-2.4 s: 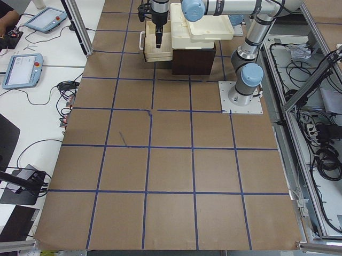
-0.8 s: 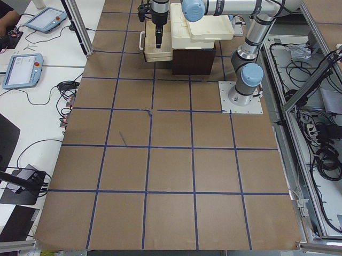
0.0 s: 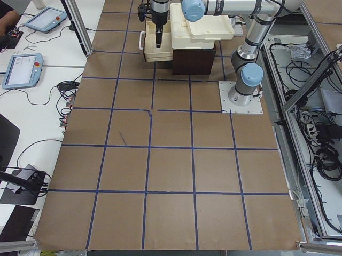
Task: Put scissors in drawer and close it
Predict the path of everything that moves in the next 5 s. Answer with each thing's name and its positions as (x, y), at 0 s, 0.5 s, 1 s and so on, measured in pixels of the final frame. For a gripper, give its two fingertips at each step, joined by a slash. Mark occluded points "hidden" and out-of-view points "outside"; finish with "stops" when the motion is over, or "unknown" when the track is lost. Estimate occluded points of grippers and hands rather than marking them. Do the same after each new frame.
robot's right gripper: (170, 0)/outside (169, 4)/(159, 2) (169, 7)/(160, 6) (169, 8)/(161, 7) (166, 7)/(163, 7) outside outside (149, 10)/(145, 9) (151, 28)/(147, 28) (155, 35)/(151, 34) (159, 37)/(154, 37)

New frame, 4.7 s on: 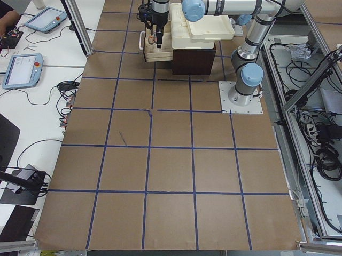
robot's left gripper: (159, 48)/(159, 37) (159, 51)/(160, 40) (149, 51)/(149, 38) (135, 64)/(135, 50) (129, 74)/(130, 61) (128, 68)/(129, 55) (134, 67)/(134, 55) (139, 66)/(139, 54) (143, 66)/(143, 53) (147, 64)/(147, 52) (152, 64)/(151, 51)
robot's right gripper: (157, 36)/(153, 36) (159, 38)/(155, 37) (161, 39)/(156, 39) (161, 40)/(157, 40) (164, 39)/(154, 39) (159, 29)/(146, 27) (156, 3)/outside outside outside outside outside

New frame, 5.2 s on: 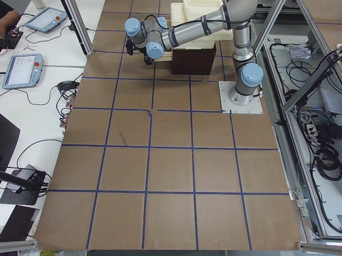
wooden drawer with white handle: (165, 41) (172, 41) hidden hidden hidden hidden hidden (184, 41) stops
robot's left gripper: (154, 63)/(153, 51) (159, 61)/(157, 49) (162, 61)/(160, 49) (167, 61)/(164, 49) (172, 59)/(168, 48) (177, 57)/(171, 47) (169, 58)/(164, 48) (151, 59)/(149, 48) (162, 52)/(160, 42) (167, 52)/(166, 42) (165, 49)/(164, 38)

